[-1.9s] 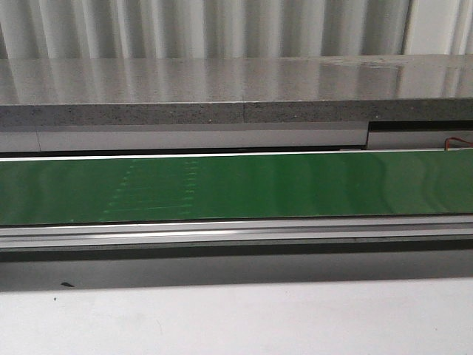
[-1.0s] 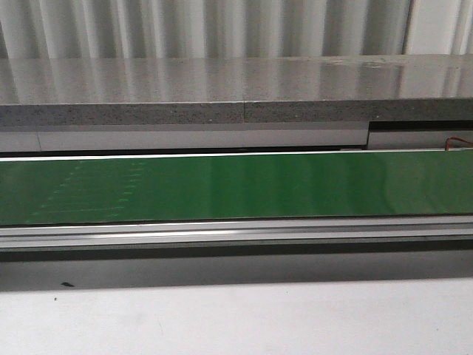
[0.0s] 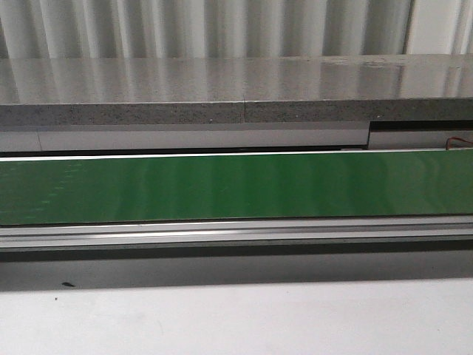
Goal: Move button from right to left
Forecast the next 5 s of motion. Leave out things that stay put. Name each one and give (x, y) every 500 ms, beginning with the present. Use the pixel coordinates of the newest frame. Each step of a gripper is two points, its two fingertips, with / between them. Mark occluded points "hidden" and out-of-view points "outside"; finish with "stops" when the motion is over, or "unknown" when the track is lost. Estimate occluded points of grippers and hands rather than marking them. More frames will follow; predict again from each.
yellow push button with black and blue body: hidden hidden hidden hidden hidden hidden (472, 155) (462, 164) (433, 167) (399, 168) (365, 169)

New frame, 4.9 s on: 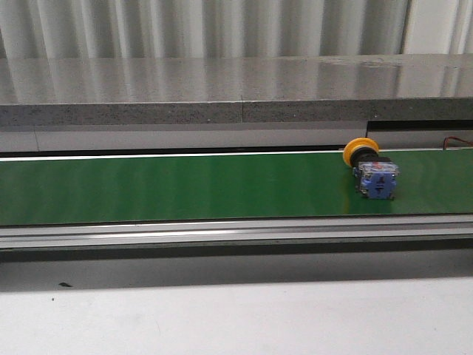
yellow push button with black and blue body: (372, 169) (338, 169) (302, 170) (265, 171) (227, 172) (190, 173) (141, 157) (83, 129) hidden hidden hidden
robot's left gripper: outside outside outside (17, 93)/(83, 82) (150, 100)/(212, 90) (169, 171)/(229, 166) (166, 202)/(194, 201) (96, 158)/(122, 155) outside outside outside

